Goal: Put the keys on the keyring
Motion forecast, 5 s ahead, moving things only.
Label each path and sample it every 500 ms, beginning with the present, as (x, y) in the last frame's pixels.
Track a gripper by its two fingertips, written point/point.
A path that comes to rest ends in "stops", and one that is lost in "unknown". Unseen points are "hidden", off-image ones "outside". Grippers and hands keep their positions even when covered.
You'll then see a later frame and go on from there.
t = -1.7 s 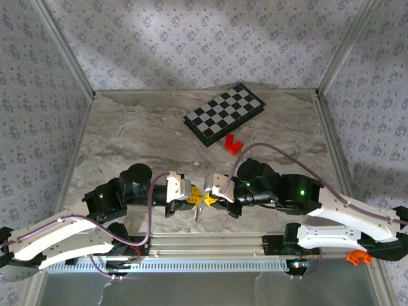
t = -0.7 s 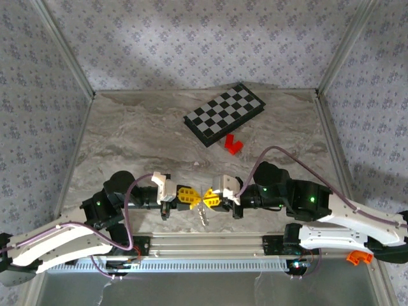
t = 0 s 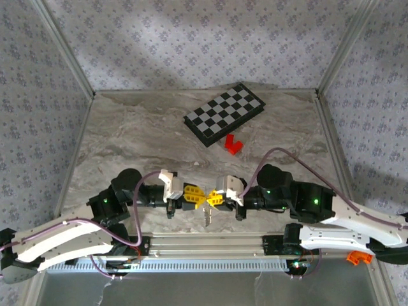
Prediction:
metal keyring plate with small rings: (207, 207) (206, 209) (207, 209) (208, 209) (208, 208) (208, 208) (208, 207) (208, 206) (208, 207) (208, 207) (208, 194)
robot's left gripper: (206, 195)/(206, 197) (205, 198)/(205, 198) (205, 197)/(205, 197) (211, 197)/(211, 197) (210, 197)/(210, 197) (210, 197)/(210, 197) (208, 195)/(208, 195) (209, 195)/(209, 195) (210, 198)/(210, 198) (208, 198)/(208, 198) (191, 177)/(201, 204)
robot's right gripper: (208, 200)/(208, 200) (208, 201)/(208, 201) (205, 202)/(205, 198) (210, 206)/(211, 195) (210, 208)/(211, 196) (209, 205)/(210, 198) (210, 201)/(210, 201) (212, 200)/(212, 199) (214, 197)/(214, 197) (213, 197)/(213, 197) (212, 186)/(212, 186)

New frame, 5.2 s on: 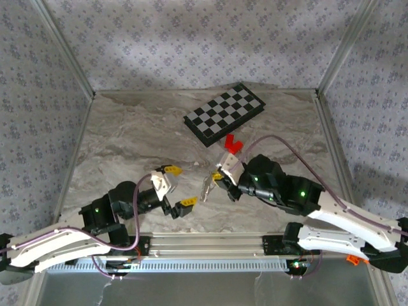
metal keyring plate with small rings: (207, 185) (202, 168) (188, 153) (187, 159) (186, 165) (191, 175) (198, 180) (201, 184) stops
robot's left gripper: (182, 172)/(196, 196) (173, 171)/(190, 192) (170, 172)/(187, 192) (165, 172)/(183, 192) (164, 172)/(182, 192) (163, 172)/(182, 191) (162, 171)/(181, 190) (164, 171)/(183, 189) (170, 171)/(189, 189) (172, 171)/(190, 190) (166, 165)/(188, 180)
robot's right gripper: (213, 175)/(214, 175) (208, 156)/(208, 156) (190, 146)/(190, 146) (182, 148)/(182, 148) (184, 164)/(184, 164) (197, 179)/(197, 179) (210, 193)/(211, 193) (218, 201)/(218, 201) (223, 205)/(223, 205) (224, 206)/(226, 205) (225, 202)/(235, 197)

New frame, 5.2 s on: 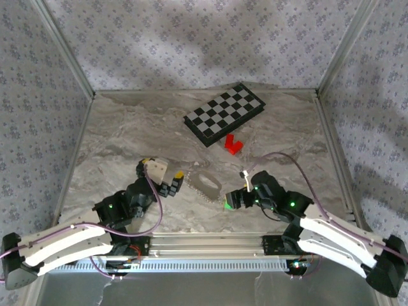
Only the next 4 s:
robot's left gripper: (154, 161)/(178, 171) (111, 160)/(138, 157) (102, 170)/(128, 165) (99, 173)/(124, 167) (100, 170)/(124, 165) (105, 162)/(128, 157) (110, 152)/(133, 149) (112, 149)/(135, 146) (111, 148)/(133, 145)
robot's right gripper: (228, 194)/(244, 187) (252, 173)/(275, 170) (268, 166)/(293, 167) (274, 167)/(300, 169) (275, 166)/(300, 168) (278, 158)/(301, 162) (276, 149)/(299, 153) (274, 149)/(297, 151) (275, 146)/(297, 148)

